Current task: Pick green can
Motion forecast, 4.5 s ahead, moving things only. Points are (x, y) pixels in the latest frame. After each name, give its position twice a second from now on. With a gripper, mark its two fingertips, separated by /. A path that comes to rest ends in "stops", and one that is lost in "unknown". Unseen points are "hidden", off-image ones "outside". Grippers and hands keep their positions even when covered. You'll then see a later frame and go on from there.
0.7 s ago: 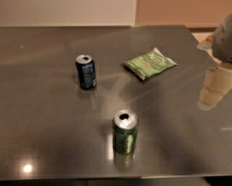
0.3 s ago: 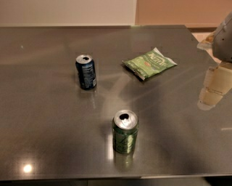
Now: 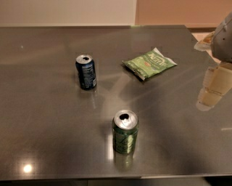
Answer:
green soda can: (125, 132) (125, 132) (125, 132) (125, 132) (125, 132) (125, 132) (125, 132) (125, 133) (127, 128) (132, 116)
robot gripper: (195, 47)/(202, 108) (189, 51)/(198, 112) (179, 58)/(189, 120) (166, 66)/(173, 130) (148, 76)/(151, 140) (137, 85)/(139, 147) (126, 94)/(126, 154) (117, 106)/(116, 152) (117, 108)/(116, 139) (121, 97)/(121, 123)

